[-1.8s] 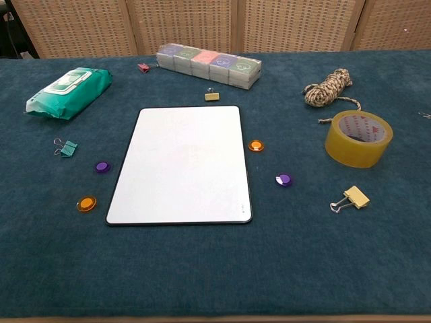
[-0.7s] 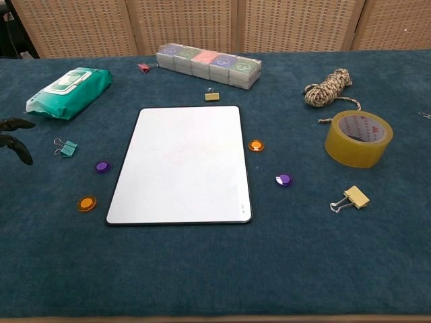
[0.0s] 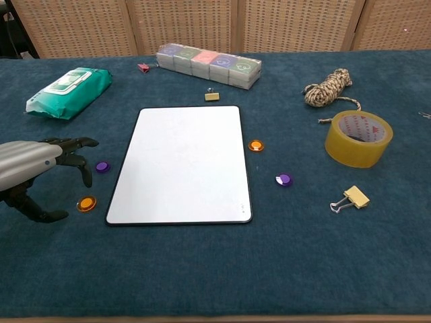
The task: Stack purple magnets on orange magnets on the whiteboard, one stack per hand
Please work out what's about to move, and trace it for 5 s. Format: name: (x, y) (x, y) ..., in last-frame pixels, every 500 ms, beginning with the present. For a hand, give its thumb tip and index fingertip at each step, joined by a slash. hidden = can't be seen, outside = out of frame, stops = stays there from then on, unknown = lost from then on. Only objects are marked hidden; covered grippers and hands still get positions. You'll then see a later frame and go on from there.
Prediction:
orange round magnet: (86, 203) (86, 203) (86, 203) (85, 205) (94, 181) (119, 164) (141, 161) (148, 164) stops
left robot hand: (67, 214)/(89, 186) (75, 213)/(95, 190) (80, 214)/(98, 193) (81, 214)/(94, 197) (90, 190)/(103, 174) (115, 173)/(127, 158) (138, 170)/(149, 155) (135, 166)/(153, 138) (93, 167)/(113, 140) (91, 173)/(109, 151) (97, 174)/(112, 157)

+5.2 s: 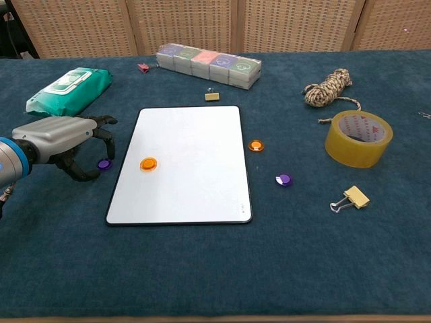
purple round magnet: (104, 164) (104, 164) (104, 166) (103, 168) (104, 164) (117, 158) (145, 155) (150, 162) stops
left robot hand: (98, 173)/(111, 158) (99, 173)/(111, 159) (99, 177)/(112, 160) (99, 176)/(110, 161) (101, 172)/(112, 158) (114, 167)/(125, 152) (141, 164)/(153, 149) (147, 171)/(158, 156) (146, 165)/(164, 139) (124, 153)/(147, 96) outside

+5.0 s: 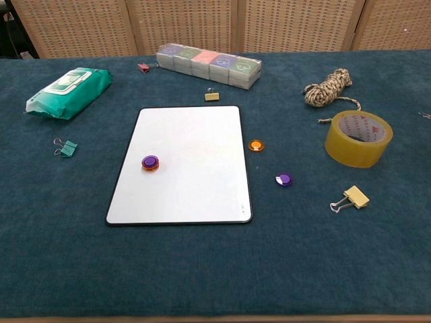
orange round magnet: (256, 145) (256, 145) (256, 145) (256, 145) (256, 145) (256, 145) (254, 148) (253, 146) (251, 140) (208, 155) (208, 161)
right robot hand: outside (328, 131)/(292, 73) (275, 144)/(251, 106) (260, 147)/(246, 124) (259, 153)/(248, 134) (260, 153)/(250, 139) (260, 154)/(252, 142) (260, 151)/(253, 140) (257, 146)/(251, 134) (215, 162)/(209, 149) (214, 168)/(208, 155)

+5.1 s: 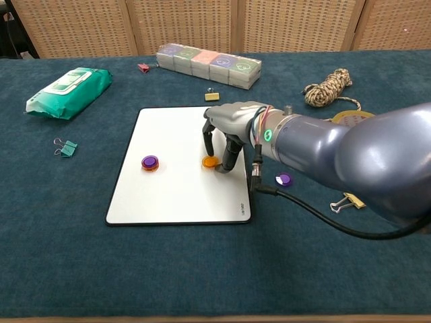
purple round magnet: (284, 180) (284, 180) (284, 180) (284, 180) (284, 180) (284, 180) (272, 173) (242, 156) (209, 159) (211, 155) (213, 158)
right robot hand: (217, 168)/(211, 155) (215, 161)/(203, 147) (269, 168)/(245, 135) (279, 183)/(261, 155) (285, 190)/(273, 167) (286, 190)/(276, 172) (274, 182)/(266, 167) (244, 165)/(236, 150) (210, 168)/(204, 153) (213, 164)/(206, 149) (214, 166)/(208, 152)

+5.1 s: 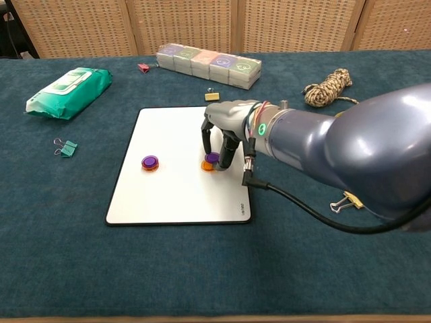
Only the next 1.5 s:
right robot hand: (215, 166)/(208, 153) (212, 165)/(204, 153) (220, 152)/(208, 136) (232, 129)/(218, 112)

